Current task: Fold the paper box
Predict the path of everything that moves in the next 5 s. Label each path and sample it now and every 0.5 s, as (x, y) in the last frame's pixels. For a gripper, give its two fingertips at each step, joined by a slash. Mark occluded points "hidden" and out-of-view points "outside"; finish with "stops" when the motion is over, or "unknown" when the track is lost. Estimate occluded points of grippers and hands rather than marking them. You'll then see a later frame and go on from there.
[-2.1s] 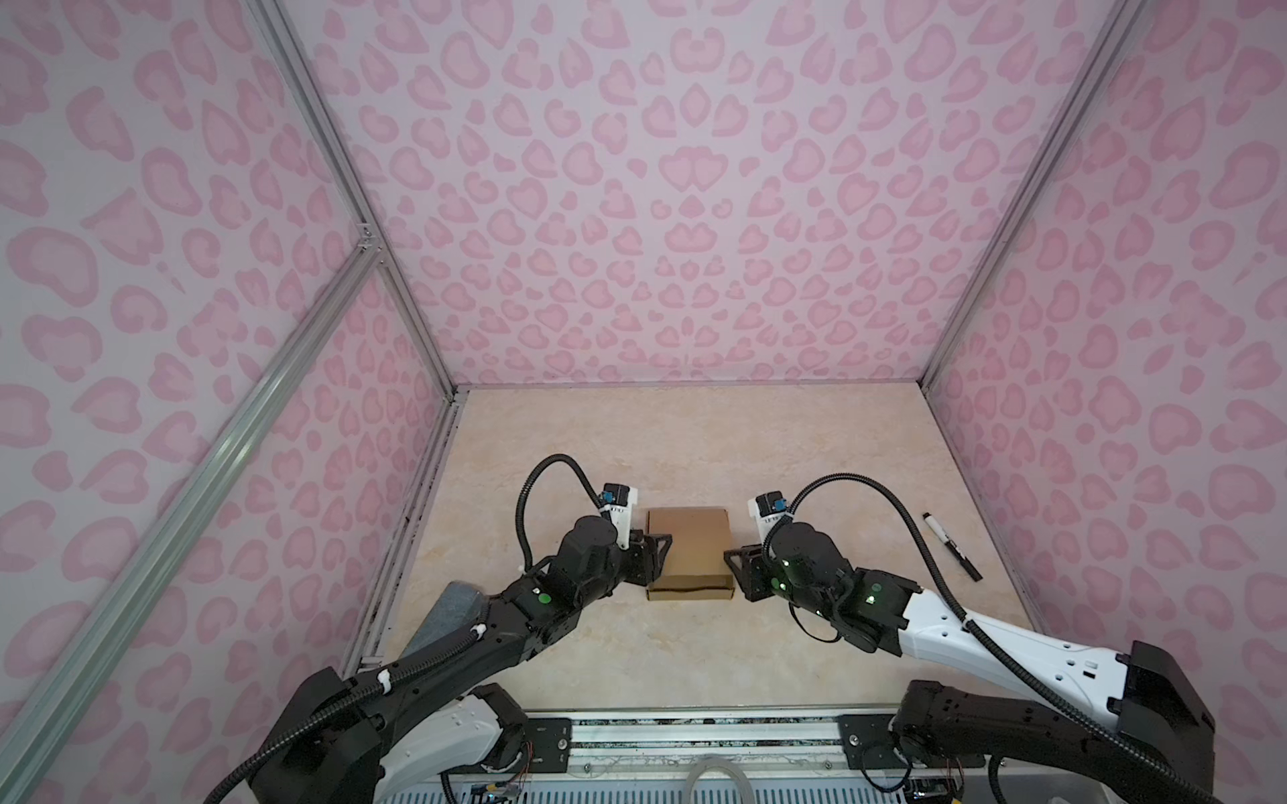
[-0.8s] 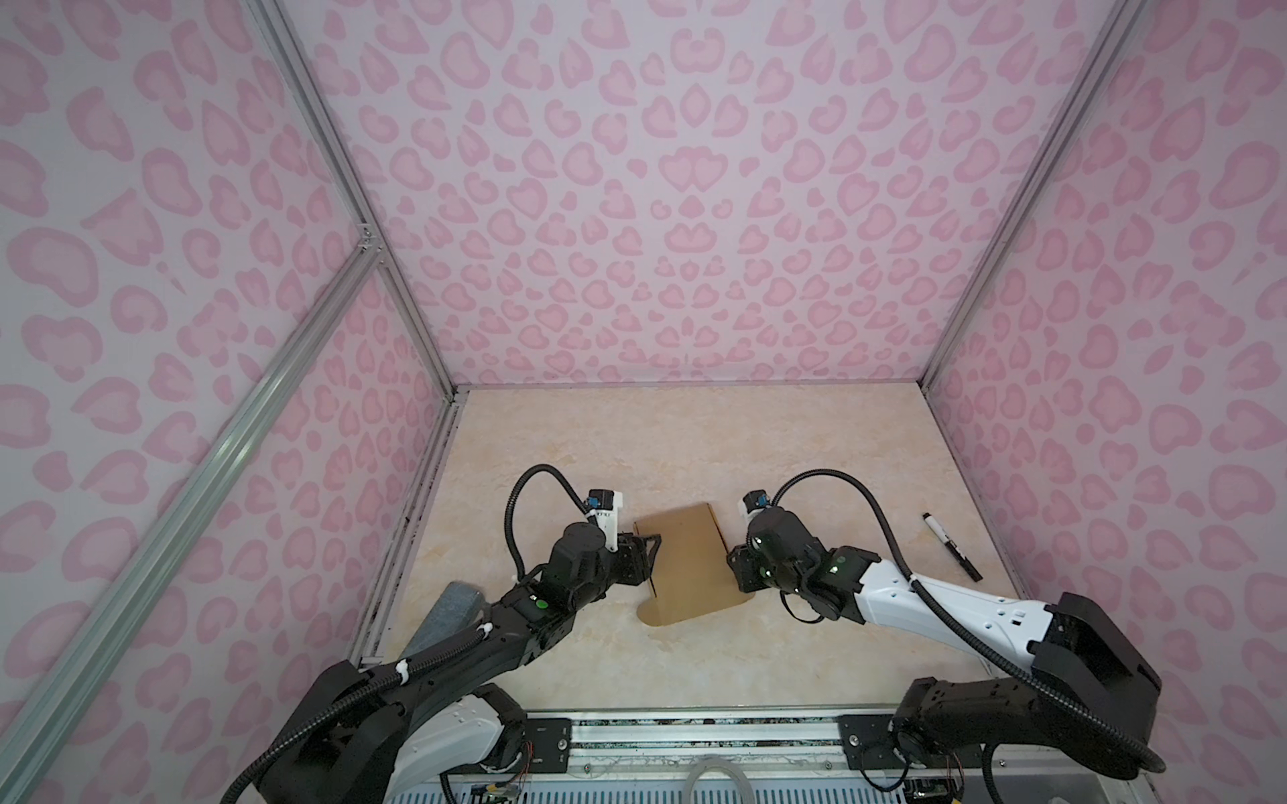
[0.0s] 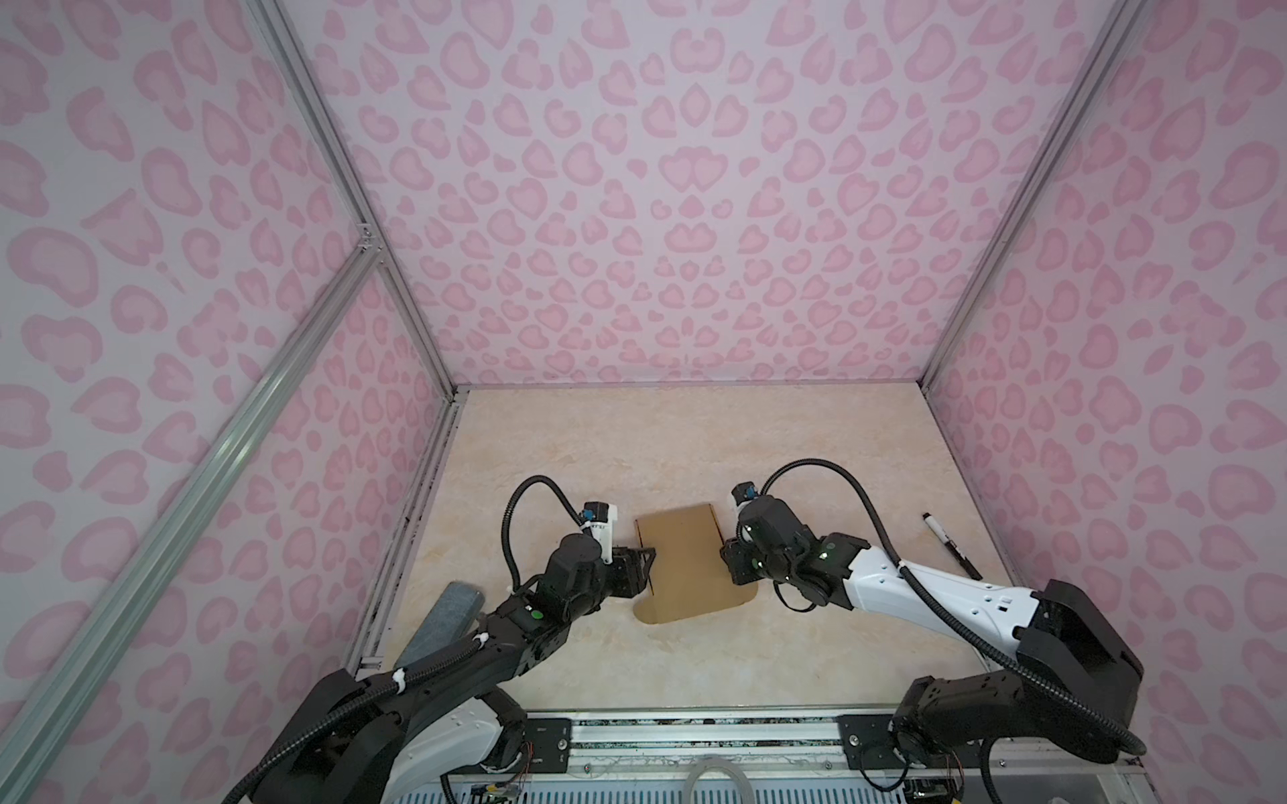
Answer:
robot's left gripper: (628, 551)/(654, 552) (612, 559)/(638, 560) (607, 563)/(634, 563) (607, 563)/(634, 563) (597, 570)/(633, 567) (600, 573)/(636, 565) (602, 575)/(638, 567) (602, 574)/(638, 566) (603, 578)/(639, 570) (605, 575)/(640, 567) (616, 560)/(650, 552)

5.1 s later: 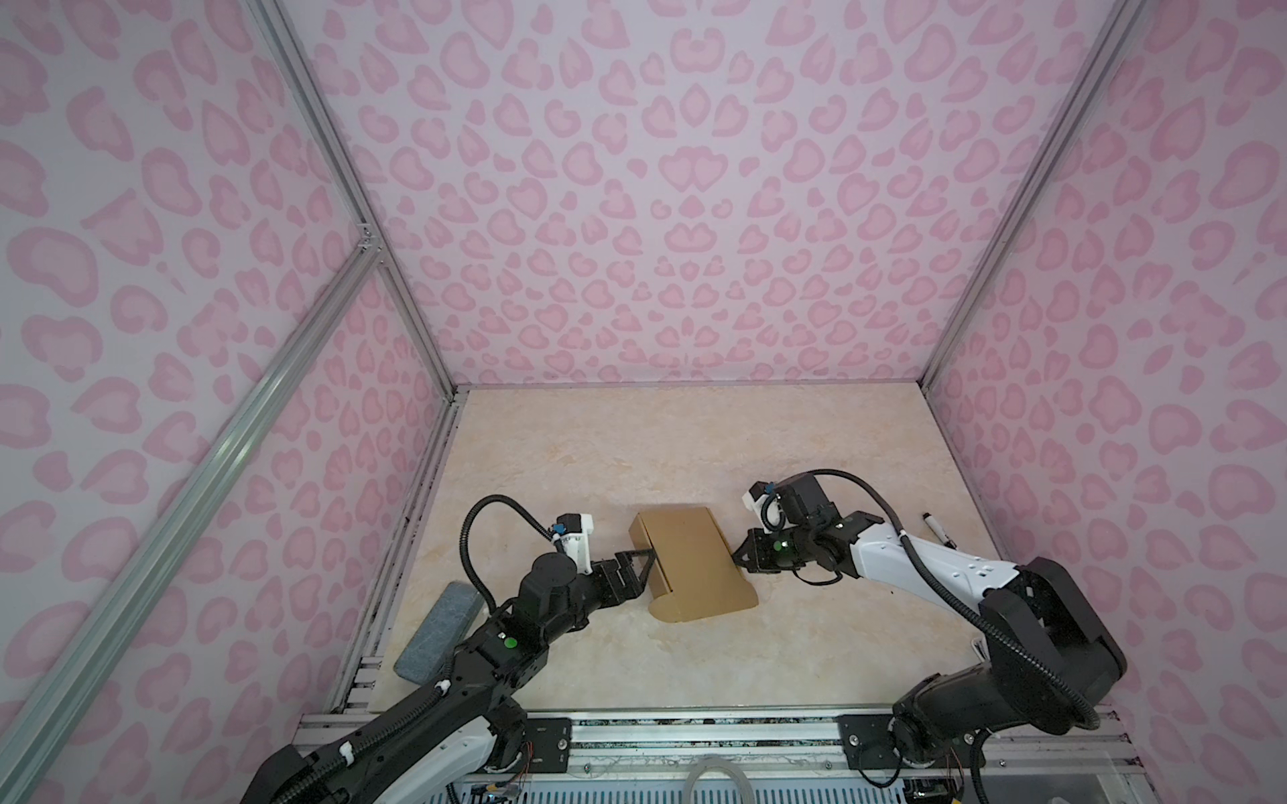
brown cardboard box: (690, 563) (686, 563) (686, 563) (686, 563) (688, 559) (707, 558) (748, 567) (742, 566) (735, 563) stops
robot's left gripper: (618, 562)/(652, 552) (628, 566)/(662, 555) (637, 564)/(662, 557) (640, 566)/(664, 559) (641, 564)/(661, 557) (638, 557)/(655, 547) (638, 558)/(658, 545) (660, 574)/(685, 562) (666, 578)/(691, 567) (668, 585)/(693, 575) (678, 591)/(703, 582)
robot's right gripper: (733, 560)/(733, 560) (729, 561)/(729, 561) (728, 561)/(728, 561) (727, 562)/(727, 562) (726, 560)/(729, 560) (747, 542)/(768, 544) (763, 539)/(787, 541) (759, 574)/(780, 571) (735, 568)/(757, 564) (772, 581)/(798, 579) (761, 590)/(783, 589)

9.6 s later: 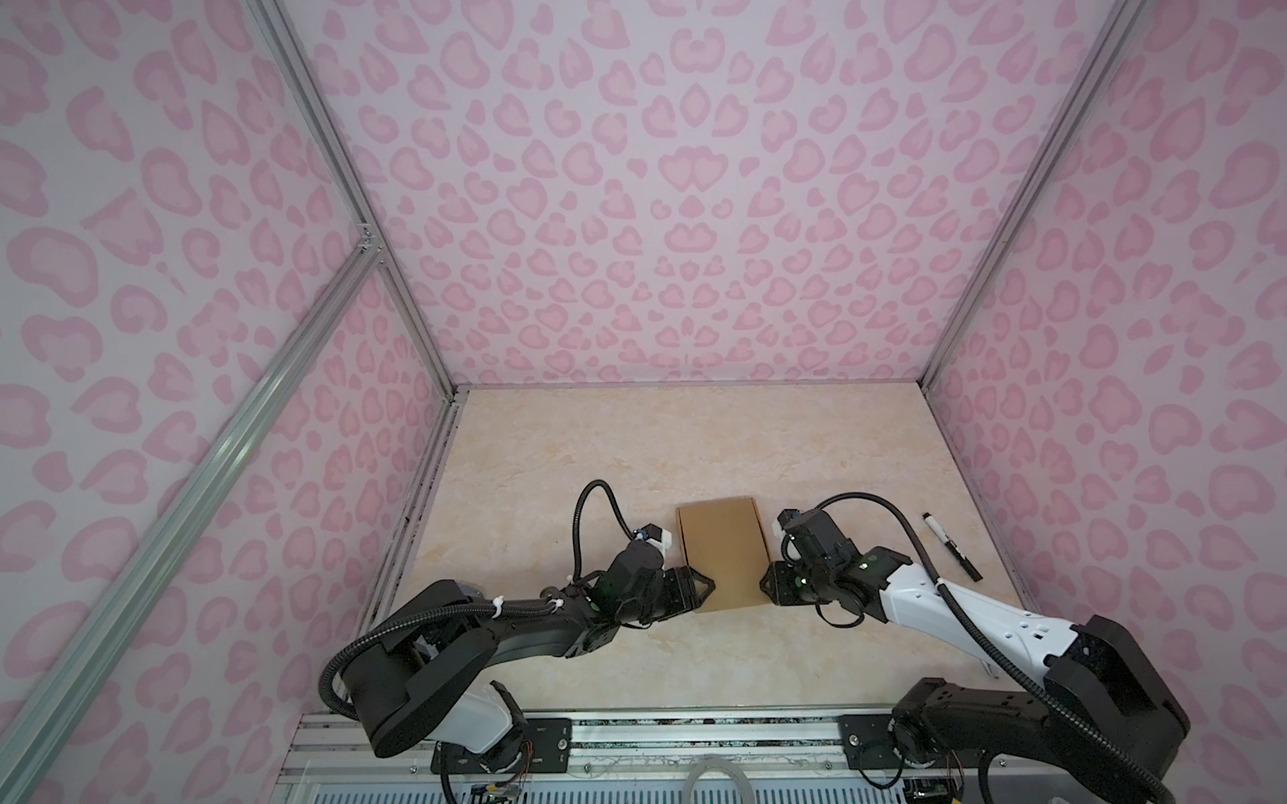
robot's left gripper: (693, 594)/(715, 586) (693, 594)/(715, 586) (693, 594)/(714, 586) (693, 595)/(715, 586) (689, 584)/(712, 575) (672, 562)/(695, 552) (669, 489)/(697, 481) (687, 446)/(717, 449) (700, 473)/(727, 475) (703, 490)/(728, 493) (701, 497)/(726, 500)
robot's right gripper: (761, 587)/(773, 586) (762, 586)/(774, 586) (763, 587)/(773, 587) (764, 587)/(775, 586) (764, 587)/(775, 586) (762, 581)/(775, 580) (765, 573)/(781, 572) (750, 596)/(764, 592) (739, 600)/(753, 597) (734, 600)/(747, 598) (730, 601)/(743, 599)

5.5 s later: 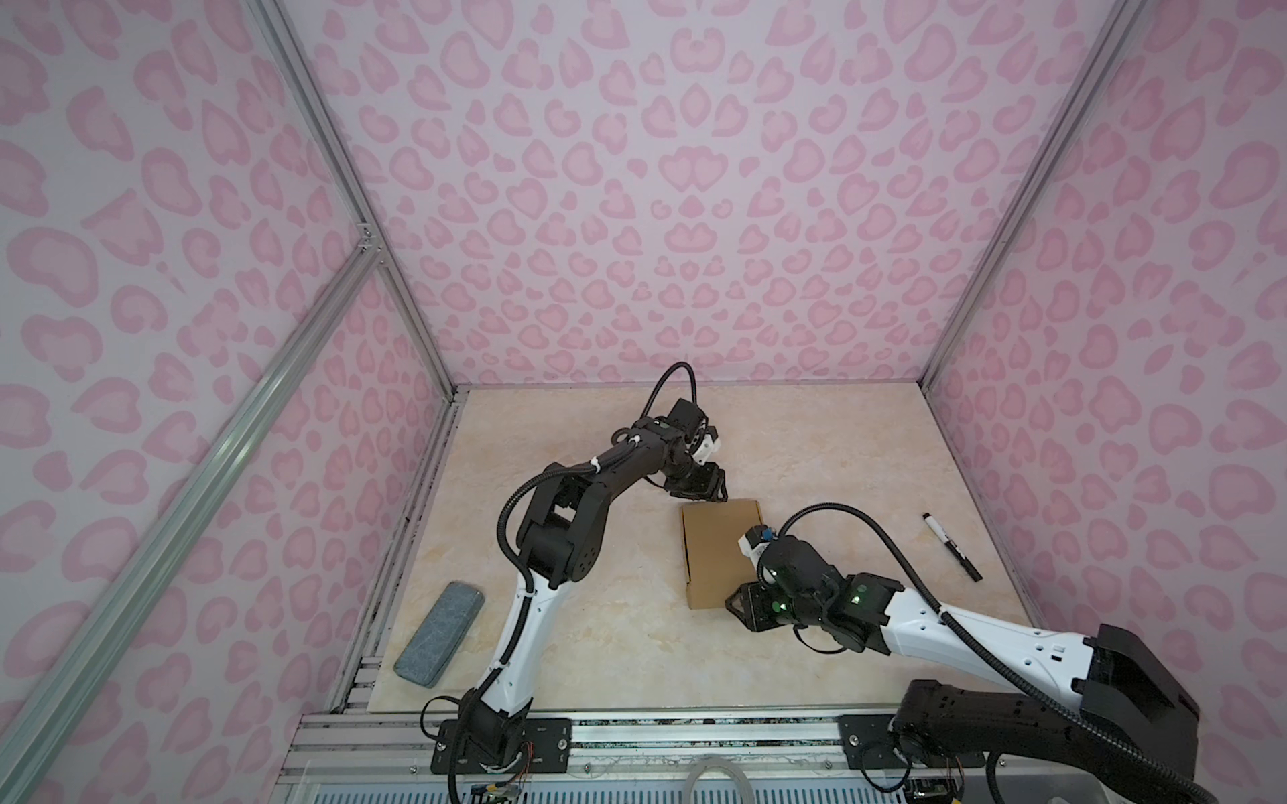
robot's left gripper: (703, 498)/(727, 501) (707, 499)/(731, 502) (708, 499)/(731, 502) (711, 501)/(735, 504) (717, 503)/(740, 506) (722, 505)/(745, 508) (724, 504)/(746, 508) (690, 494)/(717, 494) (667, 509)/(695, 507) (663, 567)/(693, 566) (677, 597)/(706, 596)
robot's right gripper: (726, 606)/(739, 603) (725, 602)/(738, 599) (693, 605)/(706, 600) (708, 614)/(721, 610) (712, 610)/(725, 607) (718, 609)/(730, 606) (719, 599)/(732, 596) (748, 582)/(763, 580) (764, 559)/(781, 556) stops

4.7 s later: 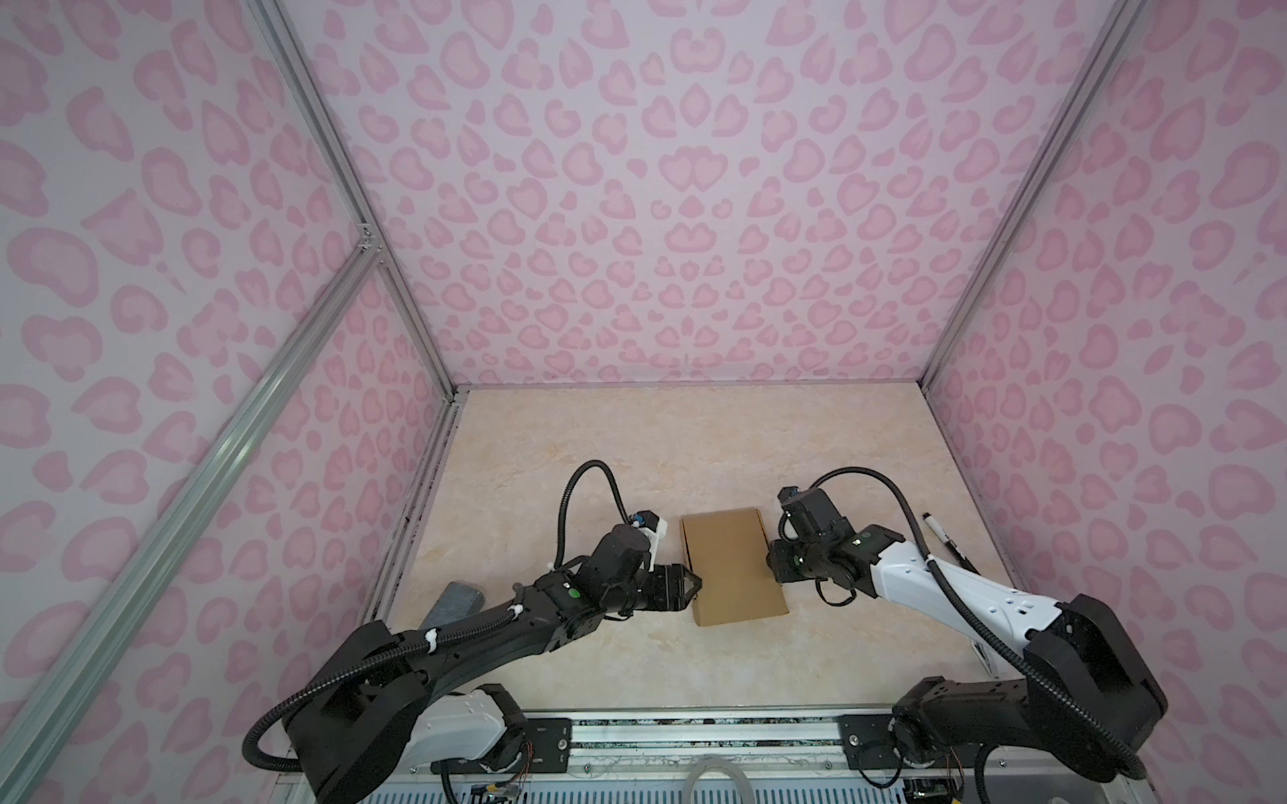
robot's left gripper: (671, 583)/(700, 583) (685, 601)/(712, 599) (691, 604)/(718, 601) (692, 601)/(718, 599) (693, 599)/(720, 597) (701, 601)/(727, 599) (700, 604)/(726, 603) stops
robot's right gripper: (768, 561)/(785, 559) (763, 561)/(779, 559) (763, 563)/(779, 561) (767, 564)/(784, 562) (772, 586)/(791, 584) (771, 594)/(791, 593) (775, 594)/(796, 591) (772, 593)/(795, 591) stops

